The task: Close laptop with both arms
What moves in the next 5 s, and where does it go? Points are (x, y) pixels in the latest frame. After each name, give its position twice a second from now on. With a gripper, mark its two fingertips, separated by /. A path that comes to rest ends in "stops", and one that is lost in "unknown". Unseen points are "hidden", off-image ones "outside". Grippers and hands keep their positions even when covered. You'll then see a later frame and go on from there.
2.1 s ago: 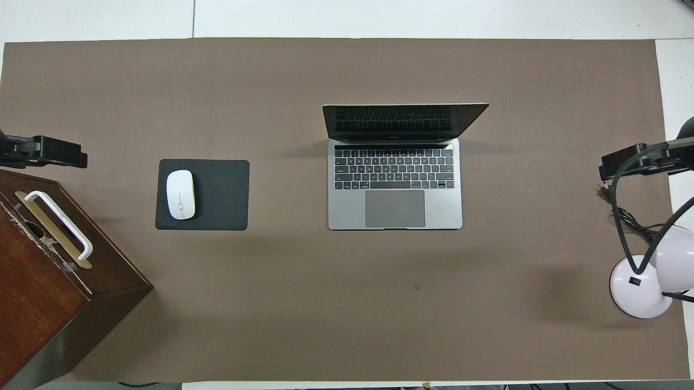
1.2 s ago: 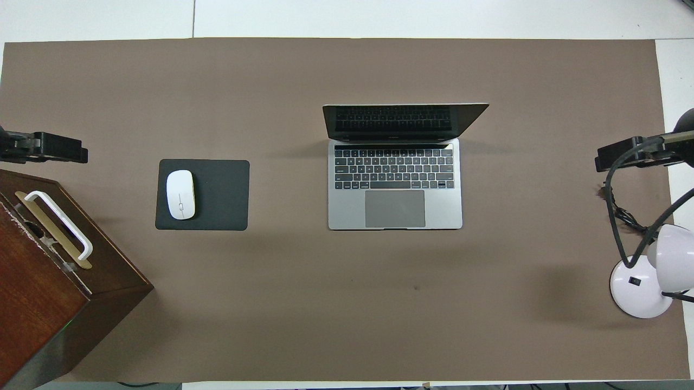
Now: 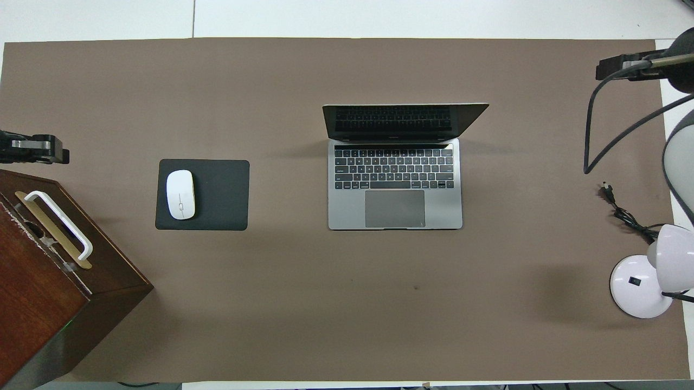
robot's left gripper: (62, 155)/(45, 156) (67, 147)/(66, 147) (163, 154)/(162, 154) (218, 185)/(217, 185) (267, 201)/(266, 201) (307, 204)/(306, 204) (317, 204)/(317, 204) (326, 205)/(326, 205) (334, 207)/(334, 207) stops
robot's right gripper: (643, 68)/(600, 70) (574, 25)/(574, 25) (478, 22)/(477, 22) (409, 50)/(409, 50) (406, 63)/(406, 63) (408, 73)/(408, 73) (407, 77)/(407, 77) (410, 81)/(410, 81) (419, 90)/(419, 90) (421, 106)/(420, 106) (425, 130)/(425, 130)

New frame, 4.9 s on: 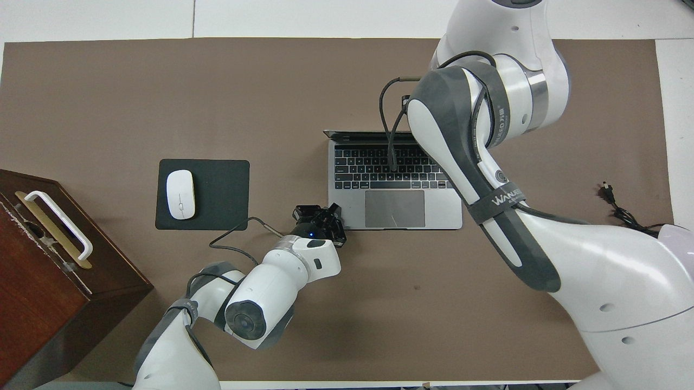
robot's left gripper: (335, 204)/(335, 204) (335, 205)/(335, 204) (335, 205)/(335, 205) (334, 207)/(334, 206) (334, 207)/(334, 207) (334, 208)/(334, 208) (334, 208)/(334, 208) (334, 208)/(334, 208) (334, 208)/(334, 207) (335, 213)/(335, 213) (330, 227)/(330, 227)
robot's right gripper: (425, 125)/(425, 125) (425, 149)/(425, 149) (418, 162)/(418, 162) (416, 167)/(416, 167) (416, 170)/(416, 170) (416, 170)/(415, 170) (423, 144)/(423, 144) (468, 67)/(468, 67) (506, 52)/(506, 52) (557, 88)/(557, 88) (598, 133)/(598, 133)

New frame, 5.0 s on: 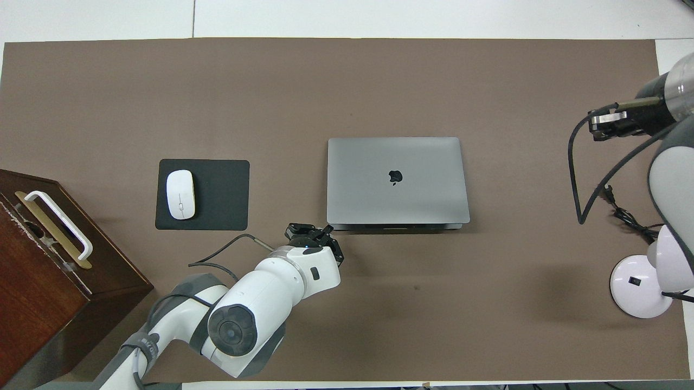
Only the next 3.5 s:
robot's left gripper: (330, 227)/(330, 227) (313, 245)/(313, 245) (270, 238)/(270, 237) (215, 217)/(205, 214) (155, 198)/(103, 193) (87, 185)/(27, 187) (60, 171)/outside (67, 162)/(6, 168)
robot's right gripper: (598, 132)/(597, 132) (629, 152)/(629, 152) (658, 154)/(657, 154) (637, 149)/(637, 149) (636, 154)/(636, 154) (655, 158)/(641, 159) (692, 151)/(628, 157) (693, 151)/(628, 156)

